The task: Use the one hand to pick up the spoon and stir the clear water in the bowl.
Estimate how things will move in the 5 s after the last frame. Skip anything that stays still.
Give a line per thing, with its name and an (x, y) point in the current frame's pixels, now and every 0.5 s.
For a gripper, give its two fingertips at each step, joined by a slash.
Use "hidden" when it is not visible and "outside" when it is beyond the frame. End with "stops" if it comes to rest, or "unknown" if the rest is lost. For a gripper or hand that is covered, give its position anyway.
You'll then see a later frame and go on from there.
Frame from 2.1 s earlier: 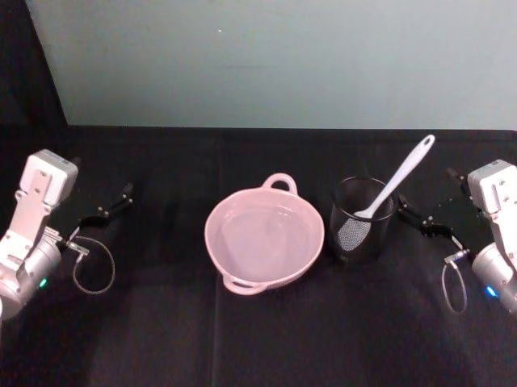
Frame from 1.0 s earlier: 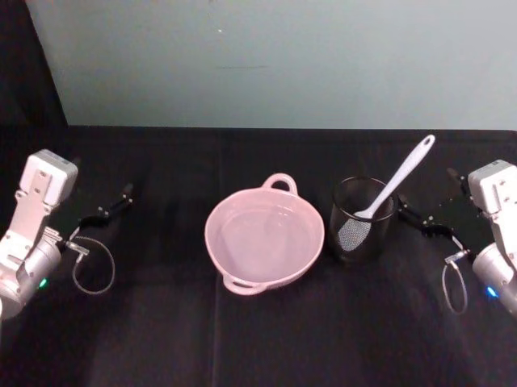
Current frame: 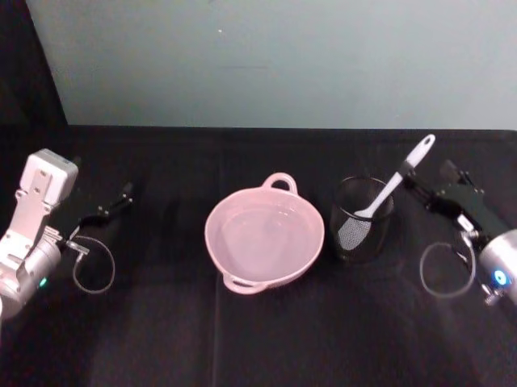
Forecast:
white spatula spoon: (384, 195) (384, 195) (384, 195) (385, 192) (390, 171) (388, 137) (388, 128) (367, 126) (322, 135) (254, 185) (241, 200)
robot's right gripper: (401, 166)/(441, 165) (397, 140)/(423, 154) (403, 137)/(417, 145) (407, 141)/(411, 143) (406, 107)/(411, 107) (392, 70)/(398, 69) (387, 65)/(393, 63) (389, 65)/(395, 63) (306, 72)/(312, 69) (228, 145)/(233, 141) (216, 148)/(221, 145)

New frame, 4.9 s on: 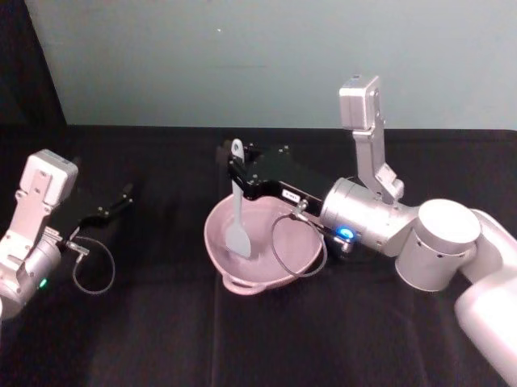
white spatula spoon: (238, 202) (256, 192) (275, 182) (265, 181) (247, 183) (250, 183) (262, 193) (243, 197) (237, 197) (253, 196) (269, 194)
robot's right gripper: (218, 154)/(223, 150) (234, 127)/(238, 124) (267, 131)/(272, 127) (234, 159)/(239, 155) (210, 144)/(214, 140) (251, 122)/(256, 119) (267, 139)/(272, 136) (207, 155)/(212, 151) (231, 123)/(236, 120) (278, 125)/(283, 122) (252, 146)/(257, 142)

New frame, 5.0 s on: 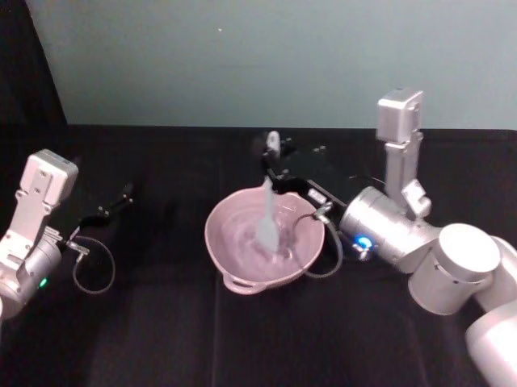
white spatula spoon: (269, 194) (237, 192) (265, 175) (280, 185) (275, 183) (267, 176) (263, 180) (266, 199) (242, 196) (237, 196) (247, 202)
robot's right gripper: (252, 146)/(257, 142) (208, 143)/(213, 139) (248, 120)/(253, 118) (273, 131)/(279, 128) (219, 150)/(224, 146) (213, 133)/(218, 129) (269, 118)/(274, 115) (256, 148)/(261, 144) (203, 150)/(208, 146) (234, 127)/(239, 124) (265, 133)/(270, 130)

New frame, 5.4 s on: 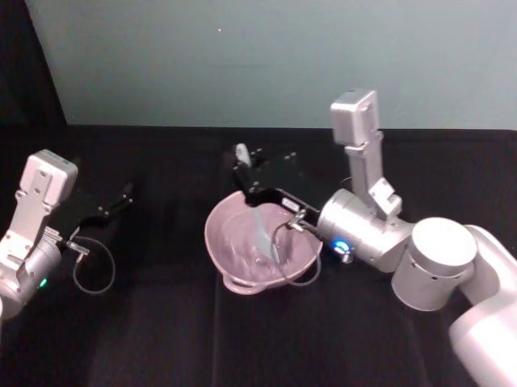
white spatula spoon: (256, 207) (217, 199) (253, 180) (301, 160) (314, 131) (347, 117) (379, 141) (369, 177) (368, 187) (373, 191) (377, 195)
robot's right gripper: (224, 159)/(229, 155) (185, 149)/(191, 145) (232, 126)/(238, 123) (284, 102)/(290, 99) (290, 67)/(296, 64) (359, 41)/(366, 38) (382, 78)/(389, 76) (366, 121)/(371, 120) (377, 124)/(381, 124) (386, 129)/(393, 130) (393, 144)/(414, 149)

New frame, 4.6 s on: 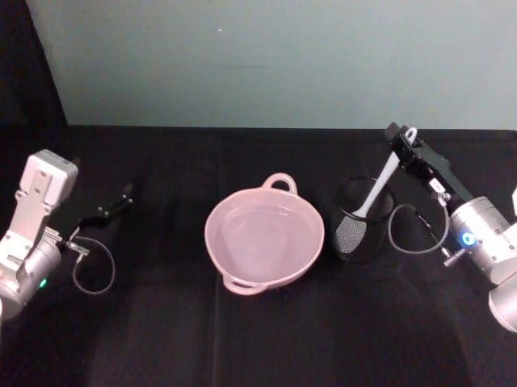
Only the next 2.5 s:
robot's right gripper: (390, 130)/(398, 132) (389, 152)/(413, 157) (390, 187)/(429, 184) (428, 229)/(473, 216) (410, 196)/(458, 178) (410, 194)/(458, 176)

